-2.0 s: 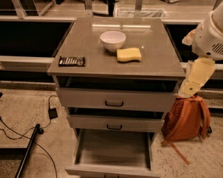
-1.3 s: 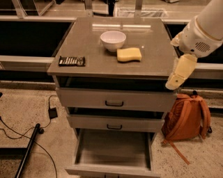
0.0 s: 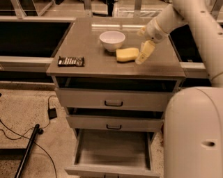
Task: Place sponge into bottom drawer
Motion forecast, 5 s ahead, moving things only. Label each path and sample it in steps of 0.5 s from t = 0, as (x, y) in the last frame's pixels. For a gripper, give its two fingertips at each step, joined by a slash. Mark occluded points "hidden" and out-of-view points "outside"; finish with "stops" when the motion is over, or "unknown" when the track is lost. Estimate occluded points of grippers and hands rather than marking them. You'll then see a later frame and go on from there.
yellow sponge: (129, 55) (128, 55) (129, 55) (133, 55) (141, 55) (145, 52) (146, 51) (143, 64) (138, 86) (134, 108) (130, 118)
robot gripper: (138, 63)/(138, 34) (131, 60)/(130, 44) (130, 57)/(128, 48) (134, 56)/(132, 48) (142, 57)/(140, 48) (145, 55)/(143, 48) (145, 54)/(144, 48) (141, 68)/(141, 61) (137, 90)/(136, 84) (132, 112)/(132, 106) (128, 122)/(128, 116)

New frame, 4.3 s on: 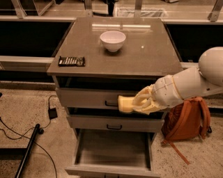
yellow sponge: (135, 105) (131, 115) (128, 121) (127, 125) (127, 129) (126, 136) (125, 143) (125, 147) (125, 150) (124, 152) (124, 156)
robot gripper: (134, 109)/(133, 103) (130, 118)/(129, 113) (127, 124)/(126, 119) (125, 128)/(125, 123) (125, 133)/(125, 128) (124, 140)/(124, 135) (124, 146)/(124, 141) (124, 151)/(124, 146) (124, 154)/(124, 149) (123, 156)/(123, 151) (123, 161)/(123, 147)

